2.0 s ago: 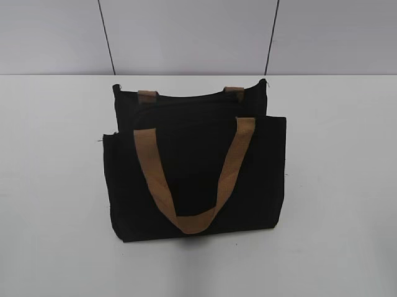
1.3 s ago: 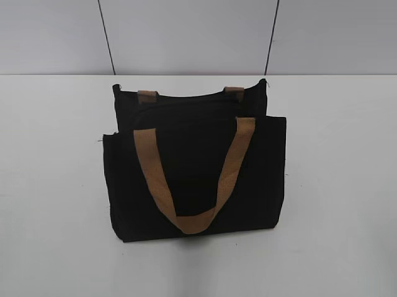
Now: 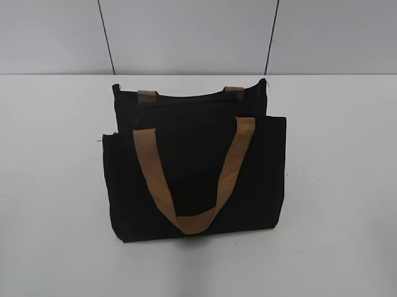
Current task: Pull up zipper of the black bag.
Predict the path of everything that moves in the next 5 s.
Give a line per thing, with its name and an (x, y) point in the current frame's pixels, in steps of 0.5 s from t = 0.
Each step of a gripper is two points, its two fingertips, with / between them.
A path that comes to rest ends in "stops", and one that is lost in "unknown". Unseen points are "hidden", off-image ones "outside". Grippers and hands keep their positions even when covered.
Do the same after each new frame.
metal zipper pull: hidden hidden hidden hidden hidden hidden hidden hidden hidden (88, 100) (96, 116)
robot's left gripper: outside outside (33, 162)/(48, 187) (63, 141)/(71, 157) (85, 152)/(92, 173) (109, 153)/(115, 175) (129, 171)/(134, 193) (134, 181)/(134, 186) (125, 152)/(126, 156) (105, 116)/(106, 117) (97, 108)/(98, 109)
robot's right gripper: outside outside outside outside outside outside outside outside outside outside (205, 66)/(226, 54)

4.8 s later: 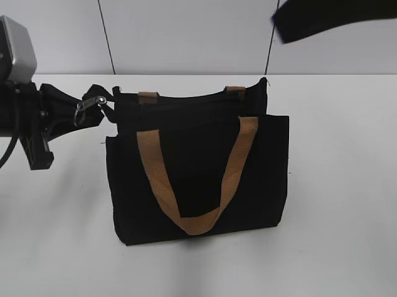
metal zipper pull: (89, 106) (102, 123) (99, 117) (99, 117) (100, 120) (100, 115) hidden hidden hidden hidden hidden
robot's left gripper: (100, 114)/(101, 115) (95, 104)/(95, 105) (74, 80)/(75, 81) (66, 88)/(67, 89) (59, 114)/(60, 115) (57, 72)/(58, 73) stops
robot's right gripper: (271, 33)/(287, 20) (139, 107)/(164, 96) (99, 113)/(125, 102) (105, 103)/(132, 96) (113, 106)/(139, 97) (107, 111)/(131, 100) (95, 139)/(119, 126) (97, 117)/(119, 103) (96, 121)/(114, 110) (95, 124)/(112, 113) (104, 120)/(104, 120)

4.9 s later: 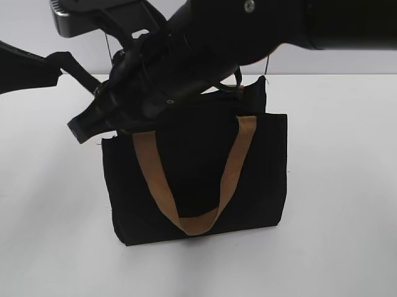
metal zipper pull: hidden (101, 97) (113, 99) (134, 103) (177, 101) (227, 96) (234, 100) (241, 103) stops
robot's left gripper: (59, 74)/(59, 74) (53, 87)/(54, 88) (42, 109)/(43, 110) (24, 133)/(24, 134) (23, 135)/(23, 135) (23, 140)/(23, 140) (24, 139)/(25, 139) (28, 130)/(30, 136) (19, 98)/(42, 113) outside outside
robot's right gripper: (102, 121)/(106, 118) (110, 122)/(110, 122) (142, 105)/(142, 105) (159, 102)/(159, 102) (193, 102)/(193, 102) (248, 94)/(248, 94) (278, 94)/(278, 94) (285, 79)/(309, 66) (300, 72)/(327, 58) (369, 69)/outside outside

